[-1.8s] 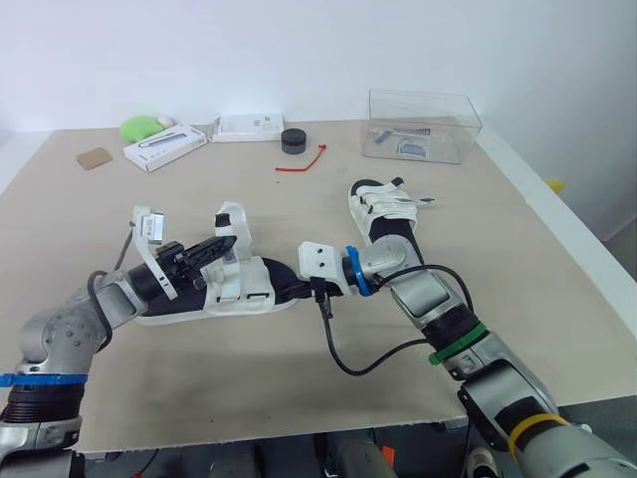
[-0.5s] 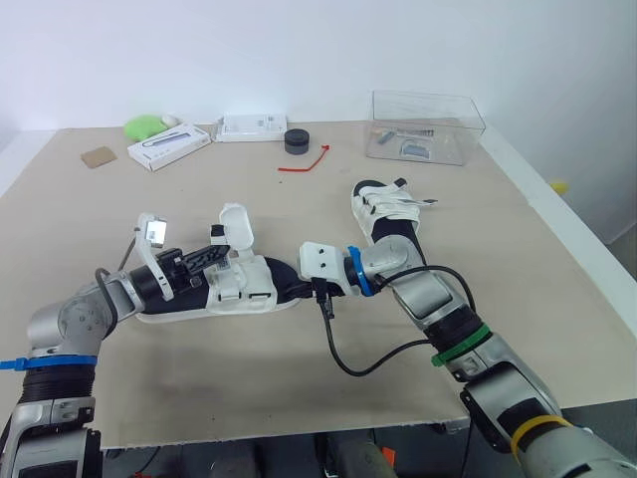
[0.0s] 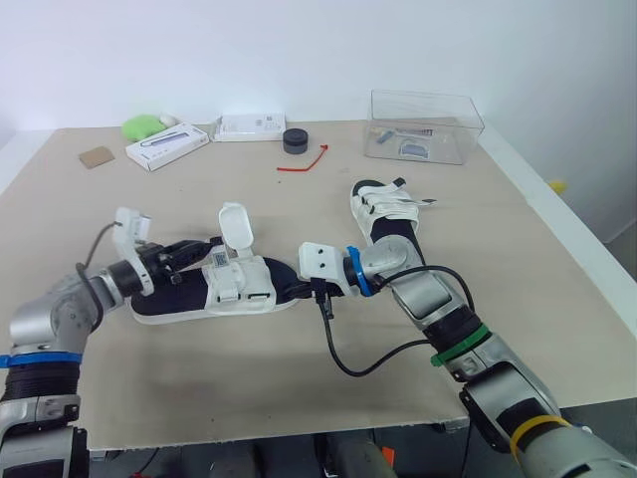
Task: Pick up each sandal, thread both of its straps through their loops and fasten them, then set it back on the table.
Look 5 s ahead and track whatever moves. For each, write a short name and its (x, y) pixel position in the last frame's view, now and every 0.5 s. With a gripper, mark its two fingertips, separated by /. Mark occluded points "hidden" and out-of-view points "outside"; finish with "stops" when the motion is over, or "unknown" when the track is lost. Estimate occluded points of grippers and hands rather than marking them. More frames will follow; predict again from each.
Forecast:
left gripper: (213, 243)/(211, 247) (219, 229)/(216, 235) (225, 216)/(221, 222) (231, 208)/(223, 227) (237, 192)/(229, 229) (240, 182)/(231, 221) (239, 180)/(230, 214) (245, 185)/(242, 191) (251, 210)/(248, 214) (256, 227)/(255, 228) (260, 232)/(262, 228)

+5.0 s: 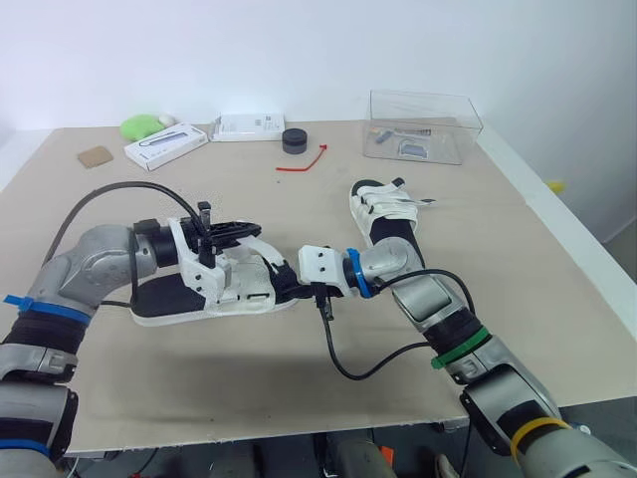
left gripper: (260, 232)/(262, 228) (244, 254)/(253, 230) (235, 281)/(241, 240) (239, 319)/(220, 265) (248, 374)/(225, 341) (250, 344)/(230, 323) (253, 313)/(235, 305) (254, 281)/(240, 284) (251, 257)/(246, 261) (252, 274)/(247, 277) (252, 270)/(247, 273)

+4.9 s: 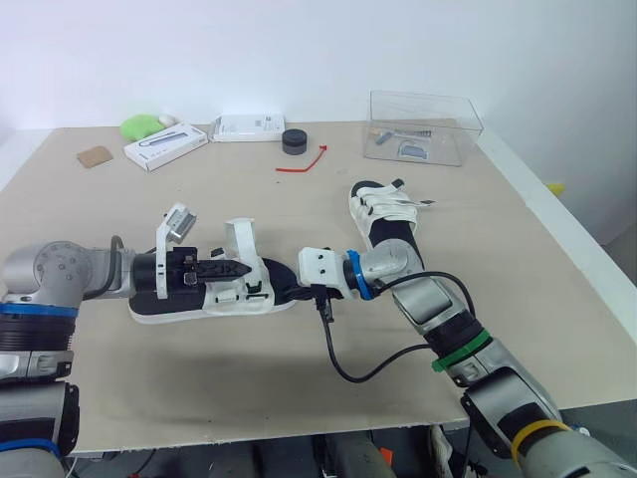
left gripper: (252, 269)/(247, 273) (253, 272)/(249, 276) (254, 276)/(249, 279) (253, 282)/(248, 285) (256, 279)/(251, 282) (257, 257)/(251, 261) (257, 252)/(252, 256) (258, 247)/(253, 251) (262, 266)/(246, 255) (259, 266)/(253, 266) (260, 277)/(252, 273)

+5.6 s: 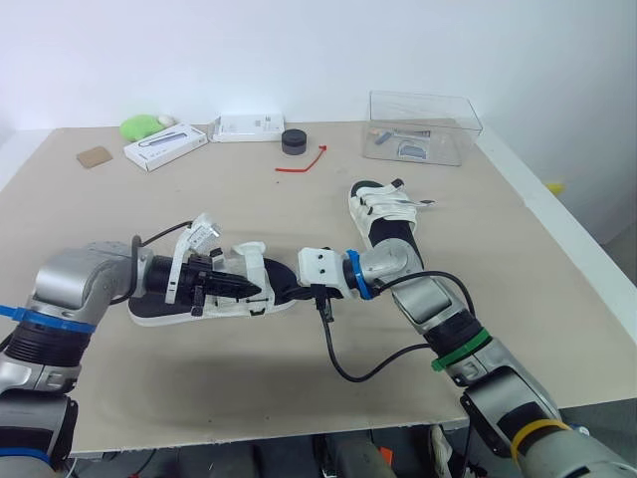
left gripper: (262, 290)/(251, 282) (263, 273)/(248, 260) (251, 302)/(241, 284) (240, 331)/(235, 308) (240, 348)/(235, 323) (262, 343)/(250, 322) (273, 351)/(266, 339) (268, 361)/(265, 354) (246, 362)/(251, 335) (252, 357)/(269, 321) (274, 327)/(281, 315)

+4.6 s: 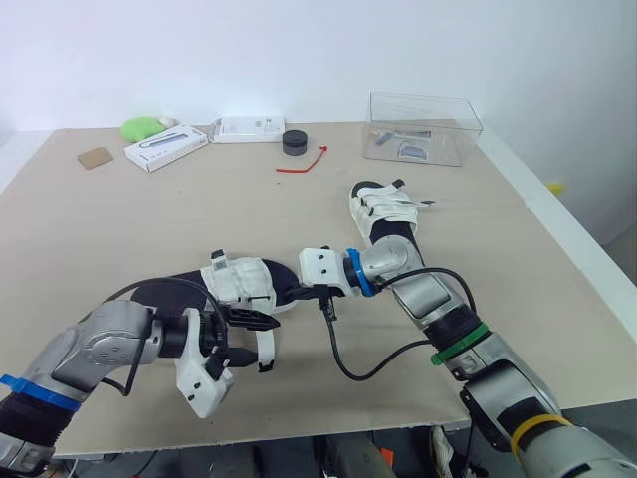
white and black sandal: (216, 290) (219, 288) (218, 285) (219, 284) (219, 284) (219, 284) (219, 284) (225, 283) (225, 282) (226, 280) (220, 261)
left gripper: (261, 356)/(281, 324) (279, 317)/(281, 312) (256, 251)/(251, 255) (260, 251)/(255, 254) (260, 258)/(250, 251) (267, 229)/(256, 216) (268, 252)/(264, 250) (224, 276)/(208, 249) (211, 283)/(194, 241) (231, 271)/(227, 247) (227, 253)/(226, 238)
right gripper: (284, 293)/(287, 298) (286, 293)/(289, 298) (285, 292)/(288, 297) (286, 292)/(289, 297) (286, 292)/(289, 297) (287, 292)/(290, 297) (286, 292)/(289, 297) (290, 285)/(291, 266) (306, 286)/(305, 245) (318, 288)/(318, 241) (319, 288)/(320, 241)

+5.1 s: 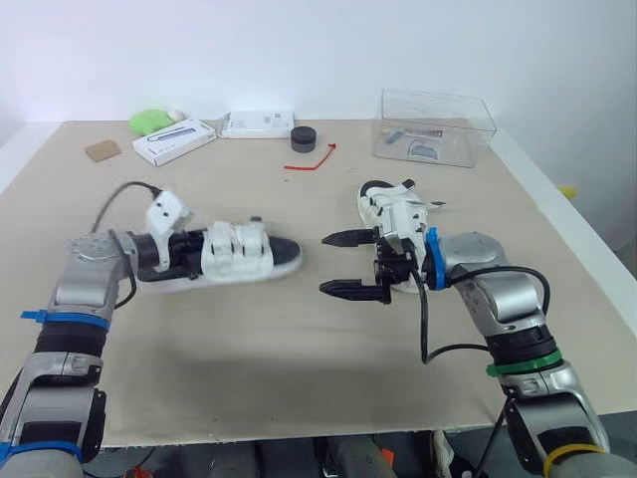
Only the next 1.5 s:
white and black sandal: (219, 256) (161, 231) (149, 223) (157, 224)
left gripper: (225, 249)/(224, 235) (161, 216)/(155, 207) (150, 207)/(138, 198) (160, 227)/(126, 219)
right gripper: (318, 288)/(320, 241) (301, 279)/(306, 232) (297, 272)/(303, 226) (302, 252)/(313, 213)

